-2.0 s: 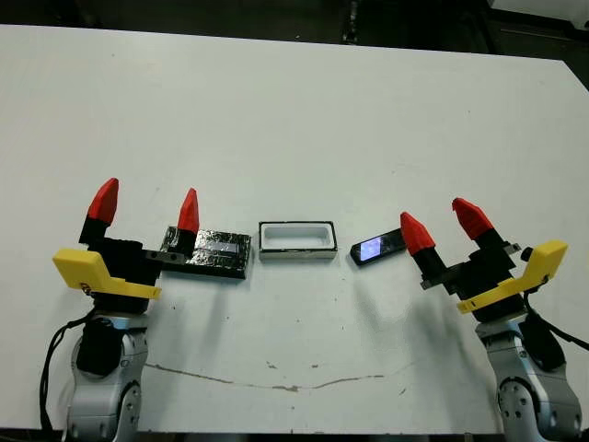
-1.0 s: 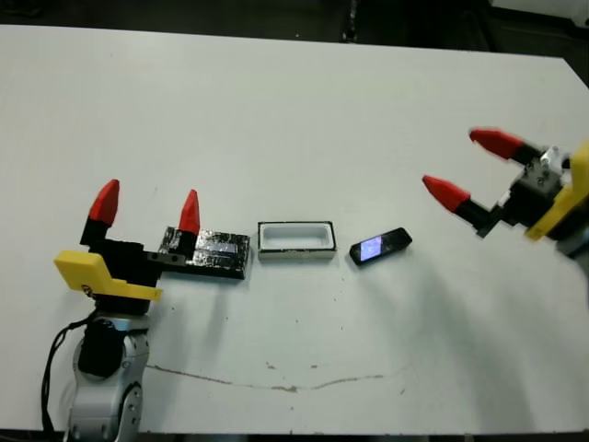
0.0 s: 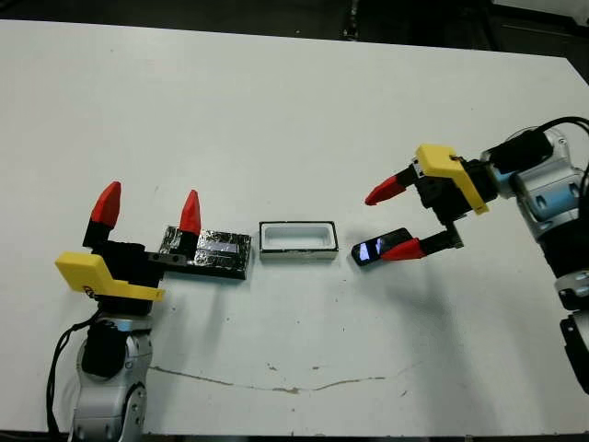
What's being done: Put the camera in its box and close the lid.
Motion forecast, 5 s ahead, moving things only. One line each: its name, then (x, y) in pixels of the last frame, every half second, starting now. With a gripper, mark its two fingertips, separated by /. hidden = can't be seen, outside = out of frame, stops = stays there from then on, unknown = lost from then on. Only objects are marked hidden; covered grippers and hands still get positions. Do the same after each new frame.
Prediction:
small black camera: (381, 247) (381, 247) (381, 247) (382, 246) (386, 203) (333, 184) (289, 199) (281, 209) (287, 221) (295, 223) (299, 228)
right gripper: (380, 257)/(365, 203) (375, 269)/(360, 216) (369, 269)/(360, 233) (364, 262)/(361, 237) (362, 218)/(365, 197) (309, 199)/(313, 178) (265, 216)/(269, 195) (259, 227)/(260, 205) (264, 239)/(267, 217) (271, 240)/(275, 218) (286, 240)/(287, 218)

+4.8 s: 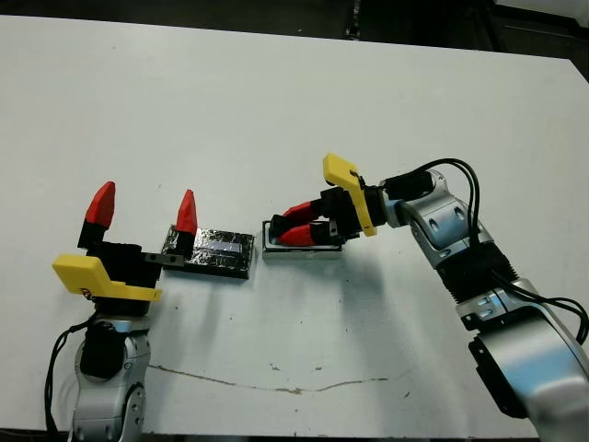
left gripper: (112, 182)/(190, 190) (112, 183)/(190, 191) (112, 183)/(190, 191) (112, 182)/(190, 191) (111, 157)/(192, 184) (144, 110)/(194, 184) (196, 155)/(194, 229) (223, 190)/(210, 262) (221, 205)/(208, 272) (219, 221)/(206, 282) (216, 230)/(208, 275)
right gripper: (278, 239)/(281, 217) (297, 241)/(297, 218) (325, 220)/(341, 187) (353, 199)/(384, 155) (423, 227)/(459, 214) (433, 233)/(446, 230) (434, 231)/(439, 229) stops

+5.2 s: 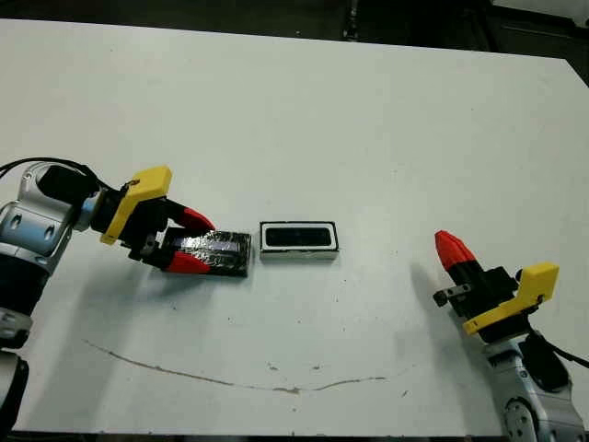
black box lid: (205, 251) (204, 251) (212, 241) (219, 231) (246, 229) (264, 227) (267, 230) (280, 233) (299, 241) (306, 240) (302, 235)
left gripper: (214, 231)/(210, 269) (212, 231)/(210, 268) (215, 221)/(218, 256) (219, 210)/(225, 243) (246, 209)/(252, 244) (264, 208)/(270, 245) (267, 212)/(274, 248) (278, 214)/(285, 253) (300, 221)/(306, 261) (310, 221)/(315, 259) (305, 216)/(313, 252)

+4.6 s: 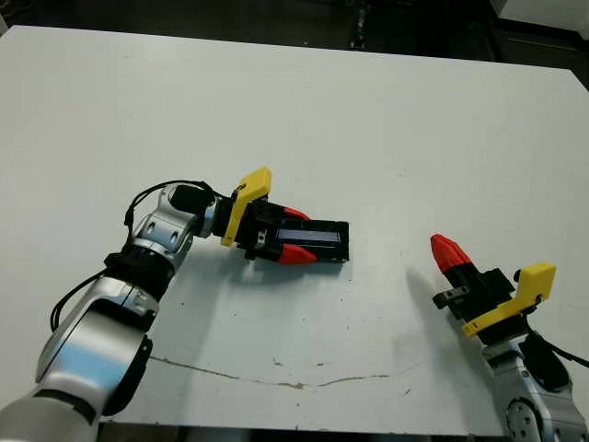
black box lid: (306, 239) (301, 233) (297, 227) (294, 224) (294, 226) (295, 227) (298, 229) (302, 232) stops
left gripper: (311, 221)/(317, 259) (304, 215)/(312, 251) (297, 208)/(307, 242) (293, 205)/(304, 238) (293, 206)/(304, 240) (293, 207)/(304, 242) (296, 209)/(308, 246) (302, 211)/(314, 252) (308, 214)/(319, 258) (314, 213)/(320, 262) (308, 209)/(317, 257)

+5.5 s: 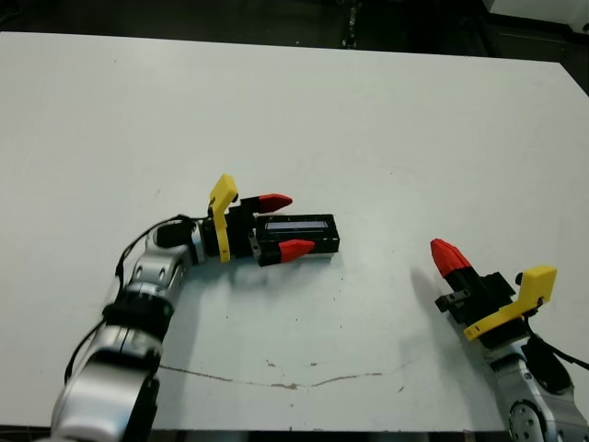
left gripper: (293, 201)/(315, 244) (261, 205)/(287, 246) (230, 210)/(260, 249) (182, 175)/(219, 206) (206, 113)/(242, 138) (291, 157)/(301, 165) (309, 196)/(313, 199) (313, 202)/(318, 205) (311, 193)/(315, 196) (260, 169)/(264, 172) (182, 164)/(188, 166)
right gripper: (432, 241)/(436, 239) (431, 241)/(435, 239) (430, 241)/(435, 239) (430, 241)/(435, 239) (428, 242)/(433, 239) (429, 241)/(434, 239) (428, 242)/(432, 239) (428, 242)/(432, 239) (428, 242)/(433, 239) (429, 241)/(433, 238) (440, 215)/(445, 212)

